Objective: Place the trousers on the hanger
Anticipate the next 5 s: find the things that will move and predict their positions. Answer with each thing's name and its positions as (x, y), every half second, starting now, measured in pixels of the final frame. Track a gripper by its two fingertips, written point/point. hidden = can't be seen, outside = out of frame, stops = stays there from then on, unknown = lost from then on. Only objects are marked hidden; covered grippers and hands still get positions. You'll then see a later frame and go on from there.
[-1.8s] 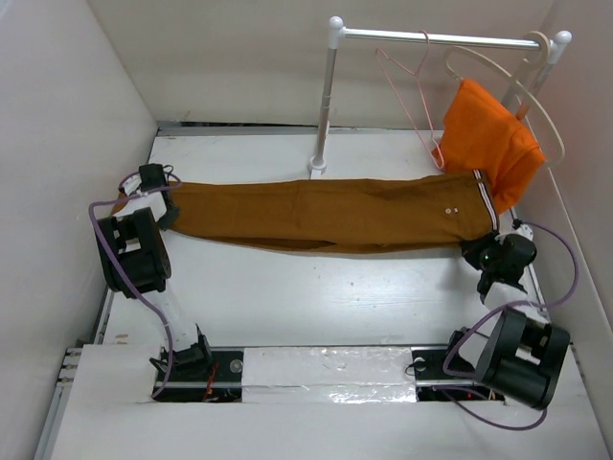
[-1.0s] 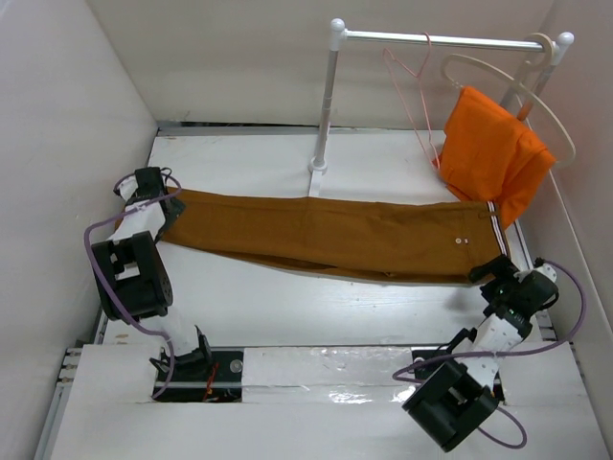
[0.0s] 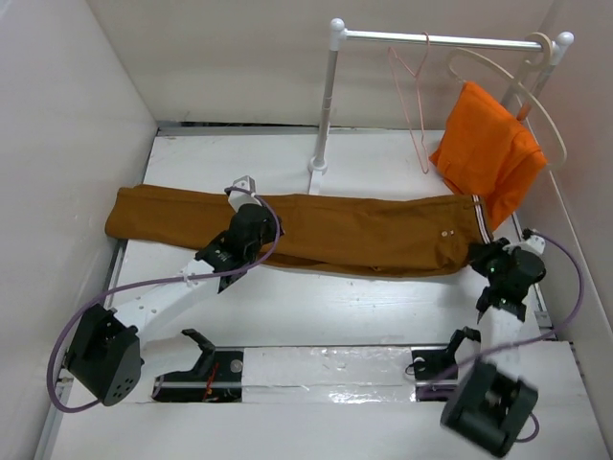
brown trousers: (321, 232) (302, 238) (281, 239) (267, 235) (290, 216) (320, 226) (308, 230) (255, 235) (242, 243) stops
robot's left gripper: (276, 219)/(279, 218) (281, 237)/(284, 236) (275, 250)/(277, 250) (275, 258)/(278, 257) (304, 264)/(306, 263) (336, 264)/(358, 263) (254, 209)/(264, 204) (172, 203)/(178, 198) (194, 207)/(203, 200) (261, 231)/(276, 225) (271, 237)/(286, 232)
robot's right gripper: (471, 244)/(472, 244) (418, 224)/(419, 224) (348, 226)/(349, 226) (323, 196)/(324, 196) (367, 149)/(367, 148) (369, 148)/(370, 148) (308, 145)/(309, 145) (182, 179)/(194, 169) (212, 242)/(222, 230) (311, 283)/(324, 273) (320, 289)/(325, 286)

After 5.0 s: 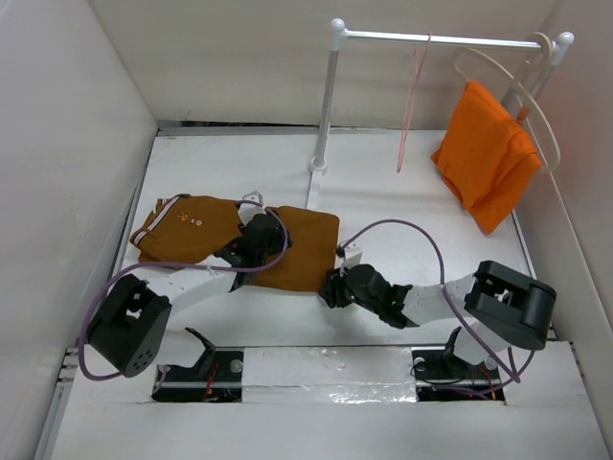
brown trousers: (237, 243) (256, 249) (265, 252) stops
pink wire hanger: (412, 102) (412, 98) (411, 98) (412, 95) (414, 98) (412, 95) (408, 99) (403, 112) (404, 124) (401, 144) (382, 185)
robot's left gripper: (271, 238)/(287, 232) (270, 235)/(285, 230) (271, 227)/(274, 226) (289, 224)/(293, 223) (286, 225)/(298, 225) (287, 226)/(299, 226) (283, 225)/(304, 226) (289, 224)/(307, 225) (306, 210)/(324, 211) (347, 180)/(369, 185) (365, 176)/(389, 180)
robot's right gripper: (319, 290)/(327, 286) (348, 285)/(348, 285) (374, 261)/(374, 261) (355, 191)/(368, 186) (380, 126)/(402, 126) (376, 124)/(377, 124) (381, 132)/(381, 132) (388, 150)/(388, 150) (401, 136)/(401, 136) (392, 180)/(392, 180) (378, 222)/(378, 222)

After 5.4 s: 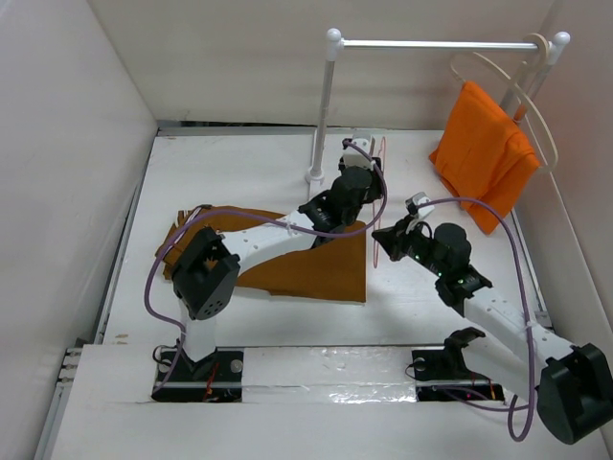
brown trousers: (265, 253) (265, 253) (265, 253) (265, 253) (265, 253) (285, 255) (319, 260) (335, 259) (338, 260) (336, 261) (333, 261)
pink wire hanger: (376, 197) (367, 221) (362, 255) (362, 256) (361, 257) (352, 258) (338, 258) (332, 258) (330, 259) (327, 263) (322, 259)
robot's left gripper: (368, 172)/(382, 173) (366, 198)/(370, 198) (354, 234)/(357, 233) (350, 237)/(352, 236) (351, 239)/(353, 238) (341, 235)/(343, 235) (324, 236)/(327, 235) (318, 237)/(321, 236) (316, 239)/(319, 239) (321, 243)/(324, 242) (317, 238)/(321, 238)
robot's right gripper: (372, 232)/(372, 232) (372, 246)/(391, 234) (383, 258)/(383, 258) (360, 269)/(368, 264) (356, 264)/(358, 263) (378, 251)/(378, 251) (421, 253)/(421, 253) (427, 249)/(427, 249) (431, 248)/(431, 248) (416, 245)/(444, 243) (365, 253)/(365, 253)

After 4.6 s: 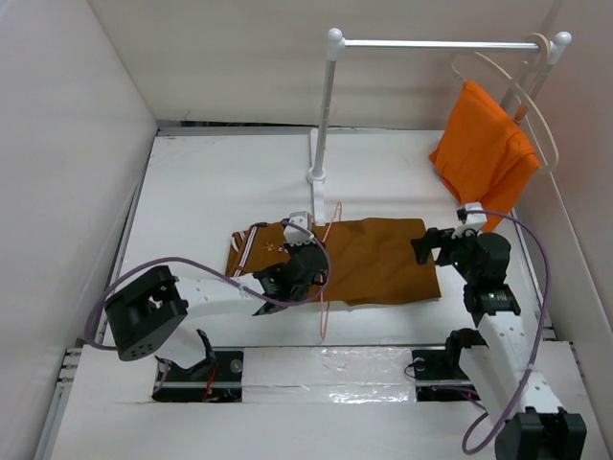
brown trousers: (335, 261) (332, 262) (329, 258) (326, 251) (319, 242) (351, 204) (391, 180) (360, 155) (390, 167) (383, 173) (385, 164)
pink wire hanger: (327, 264) (321, 258) (321, 252) (323, 231) (328, 206) (360, 157) (385, 112) (385, 96) (400, 103) (404, 108) (407, 107)
robot's left gripper: (320, 243)/(324, 243) (317, 236)/(320, 236) (316, 231)/(320, 231) (317, 218)/(322, 217) (325, 151)/(349, 149) (303, 157)/(324, 156) (285, 198)/(304, 198) (290, 220)/(309, 220) (293, 222)/(312, 222) (292, 222)/(314, 223) (278, 219)/(304, 218)
robot's right gripper: (411, 240)/(439, 235) (351, 261)/(352, 260) (309, 267)/(319, 259) (309, 252)/(309, 252) (320, 217)/(320, 217) (351, 159)/(351, 159) (368, 112)/(368, 112) (379, 97)/(379, 97) (386, 104)/(386, 104) (396, 102)/(409, 109) (424, 124)/(450, 120)

